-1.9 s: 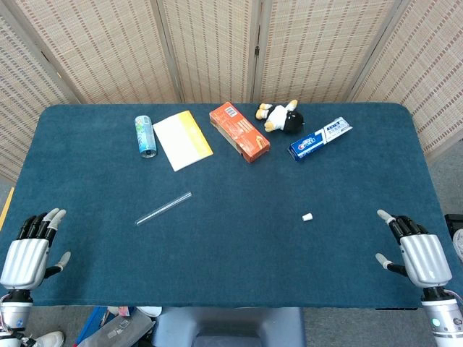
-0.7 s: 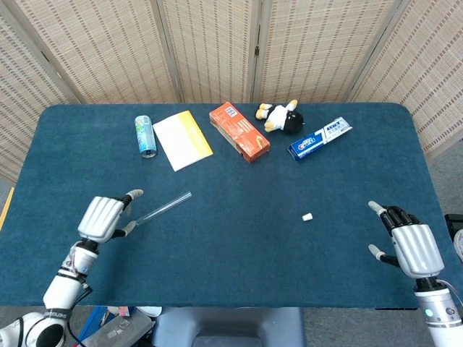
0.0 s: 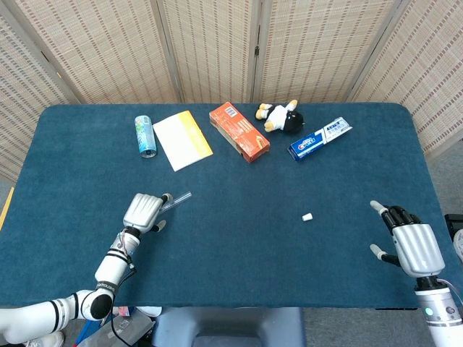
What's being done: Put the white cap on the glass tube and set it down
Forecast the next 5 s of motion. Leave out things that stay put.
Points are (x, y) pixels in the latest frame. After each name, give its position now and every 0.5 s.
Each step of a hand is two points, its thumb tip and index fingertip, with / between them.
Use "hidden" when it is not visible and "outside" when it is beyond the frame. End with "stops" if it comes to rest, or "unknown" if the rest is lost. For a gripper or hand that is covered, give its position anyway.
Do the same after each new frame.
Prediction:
clear glass tube: (163, 209) (163, 209) (163, 209) (163, 209) (164, 207) (160, 205) (153, 208) (149, 210) stops
left robot hand: (164, 222)/(171, 199) (161, 220)/(167, 199) (166, 217)/(167, 199) (167, 213)/(167, 201) (168, 211)/(167, 202) (163, 209)/(165, 201) (156, 213)/(160, 204) (152, 215)/(157, 205) stops
right robot hand: (371, 246)/(372, 202) (374, 246)/(374, 203) (376, 247)/(378, 203) (377, 247)/(379, 203) (378, 247)/(379, 202) (376, 247)/(378, 203) (366, 239)/(362, 203) (347, 230)/(337, 207) (332, 225)/(319, 211) (325, 225)/(312, 214) (315, 227)/(301, 216)

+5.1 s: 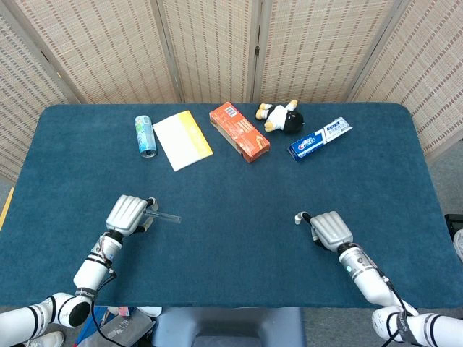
clear glass tube: (148, 213) (146, 213) (148, 213) (148, 214) (147, 214) (146, 214) (146, 213) (155, 207) (171, 205) (184, 206) (194, 207)
small white cap: (298, 220) (299, 220) (299, 220) (299, 220) (299, 220) (299, 220) (299, 220) (286, 211) (262, 200) (243, 201) (233, 203)
left robot hand: (152, 218)/(155, 208) (151, 218)/(154, 208) (152, 218)/(155, 209) (152, 219)/(155, 210) (151, 219)/(154, 210) (151, 219)/(154, 209) (150, 218)/(153, 209) (160, 212)/(163, 203) (178, 209)/(181, 200) (191, 209)/(194, 200) (200, 211)/(203, 201)
right robot hand: (313, 228)/(298, 216) (315, 226)/(304, 205) (313, 231)/(306, 210) (305, 228)/(299, 210) (300, 227)/(296, 214) (299, 226)/(296, 214) (299, 224)/(296, 215) (287, 215)/(284, 206) (265, 205)/(260, 194) (247, 205)/(242, 194) (237, 207)/(232, 197)

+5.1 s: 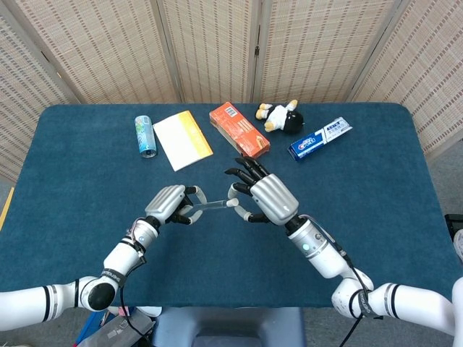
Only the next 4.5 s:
clear glass tube: (195, 207) (195, 209) (195, 211) (194, 210) (190, 206) (181, 204) (188, 210) stops
small white cap: (232, 203) (229, 204) (226, 204) (227, 204) (225, 208) (213, 212) (219, 217) (222, 210) (221, 205) (221, 205)
left robot hand: (201, 211)/(205, 202) (203, 213)/(206, 203) (205, 213)/(208, 204) (204, 213)/(207, 203) (197, 210)/(200, 201) (183, 209)/(187, 200) (190, 215)/(193, 206) (185, 216)/(190, 200) (145, 212)/(153, 186) (92, 225)/(95, 197)
right robot hand: (236, 207)/(231, 197) (233, 208)/(228, 198) (231, 208)/(225, 198) (229, 211)/(223, 197) (237, 219)/(224, 188) (263, 210)/(250, 170) (281, 207)/(271, 165) (294, 206)/(287, 164) (327, 211)/(323, 175) (361, 228)/(360, 196)

